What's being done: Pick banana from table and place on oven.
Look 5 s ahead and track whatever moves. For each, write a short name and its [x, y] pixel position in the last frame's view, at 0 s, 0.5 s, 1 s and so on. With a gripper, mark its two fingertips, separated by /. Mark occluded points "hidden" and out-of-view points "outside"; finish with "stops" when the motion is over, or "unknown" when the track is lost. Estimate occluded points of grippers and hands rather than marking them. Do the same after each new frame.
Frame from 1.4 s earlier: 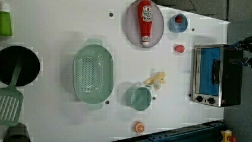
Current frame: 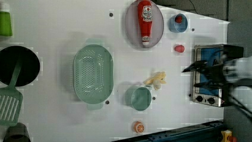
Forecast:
peeled toy banana: [157, 80] [157, 80] [157, 80] [156, 80] [159, 77] [190, 71] [235, 64] [243, 74] [244, 81] [237, 85] [236, 86]
black robot gripper: [182, 72]/[193, 85] [164, 73]/[174, 85] [154, 71]/[163, 84] [150, 74]/[157, 81] [155, 74]/[159, 78] [189, 66]/[193, 71] [235, 58]/[240, 66] [242, 69]/[247, 74] [242, 77]/[247, 82] [234, 78]/[241, 86] outside

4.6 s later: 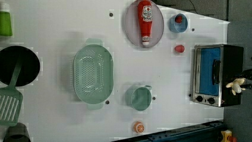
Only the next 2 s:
black robot gripper: [232, 78]/[240, 86] outside outside outside [216, 63]/[225, 82]

